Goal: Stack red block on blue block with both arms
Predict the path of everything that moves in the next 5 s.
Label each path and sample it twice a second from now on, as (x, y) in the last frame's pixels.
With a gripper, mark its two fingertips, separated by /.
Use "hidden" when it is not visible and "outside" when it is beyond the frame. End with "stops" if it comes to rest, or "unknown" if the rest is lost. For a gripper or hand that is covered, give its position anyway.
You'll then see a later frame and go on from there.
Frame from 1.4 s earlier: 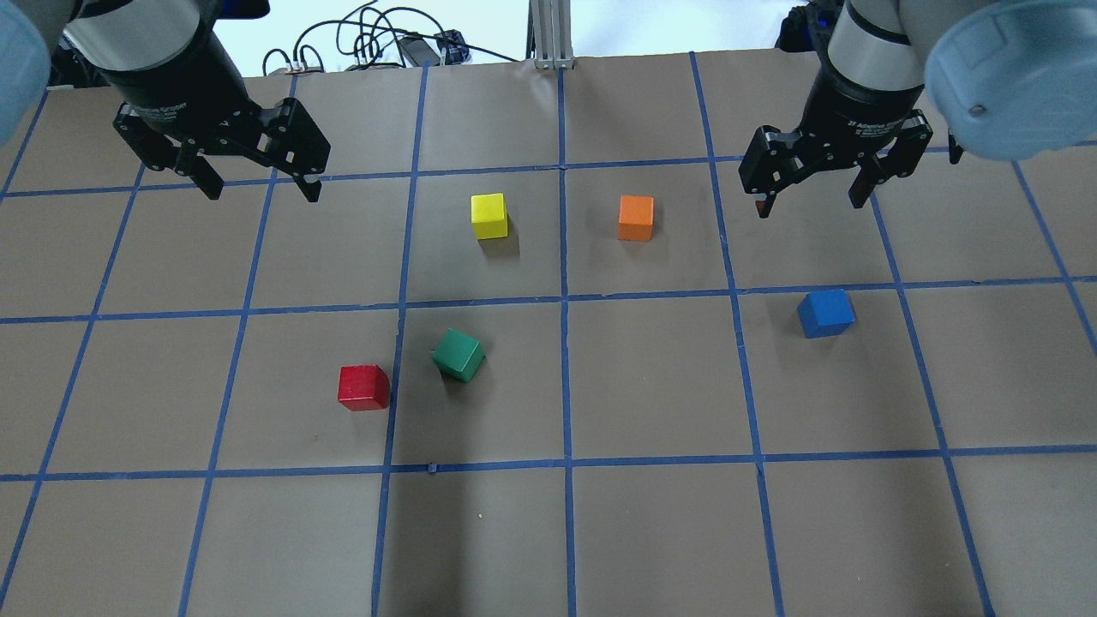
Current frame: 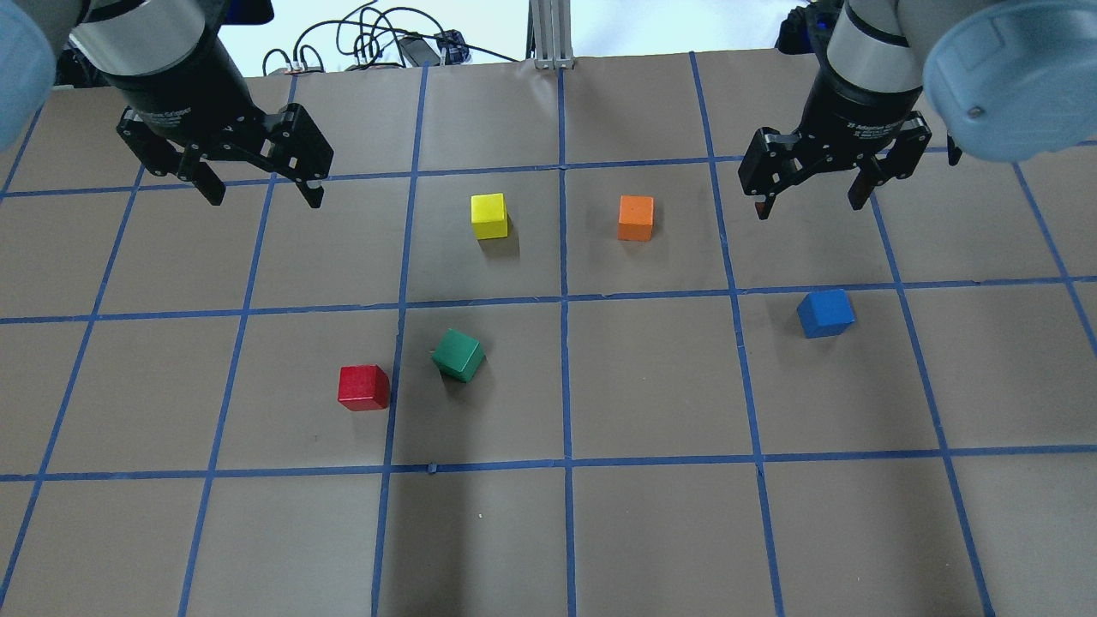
red block: (363, 387) (363, 387) (363, 387) (363, 387) (363, 387) (367, 375) (375, 350) (437, 325) (530, 301) (558, 294) (572, 285)
robot's left gripper: (225, 200)/(316, 202) (255, 249)/(338, 251) (297, 326)/(366, 327) (310, 378)/(373, 378) (327, 387)/(387, 385) (346, 380)/(388, 379) (353, 348)/(391, 347) (433, 311)/(472, 308) (512, 296)/(550, 291) (551, 290)/(587, 285) (550, 275)/(586, 273)

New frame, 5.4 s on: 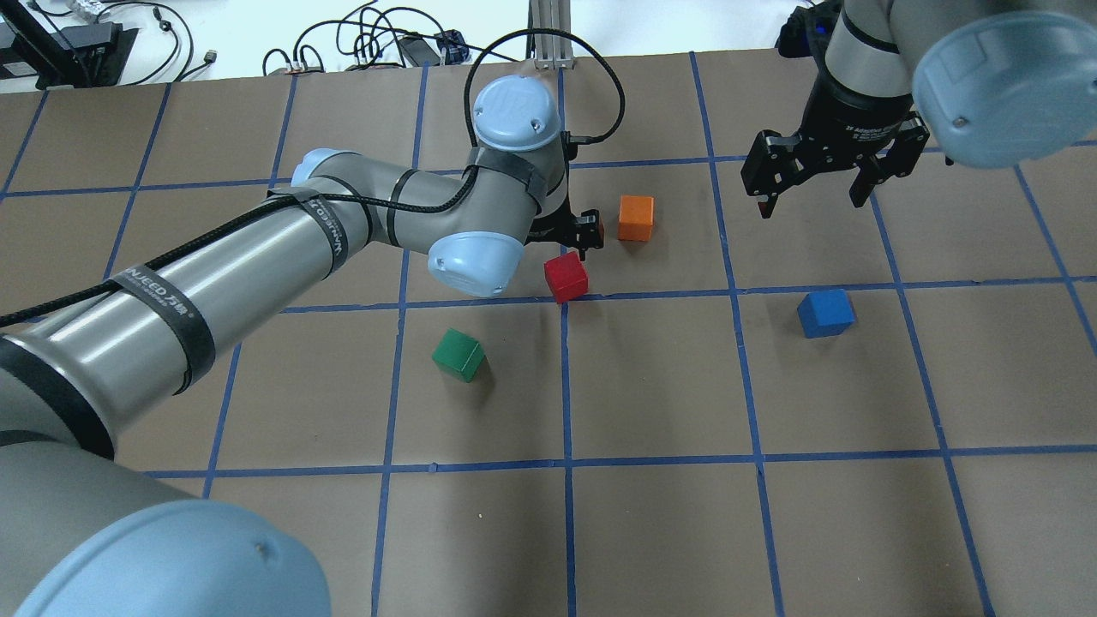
red block: (566, 276) (566, 276) (566, 276) (566, 276) (566, 276) (566, 276) (566, 276) (568, 277) (568, 271) (611, 231) (749, 209)
robot's left gripper: (518, 254)/(578, 253) (463, 217)/(531, 216) (348, 187)/(426, 192) (246, 181)/(330, 193) (233, 196)/(318, 204) (237, 203)/(325, 209) (231, 211)/(320, 217) stops
robot's right gripper: (767, 211)/(852, 201) (761, 214)/(844, 205) (698, 204)/(773, 195) (609, 229)/(675, 214) (563, 263)/(623, 244) (544, 278)/(600, 259) (543, 287)/(598, 268) (545, 288)/(596, 270) (553, 282)/(585, 271) (587, 239)/(624, 230) (733, 205)/(776, 203)

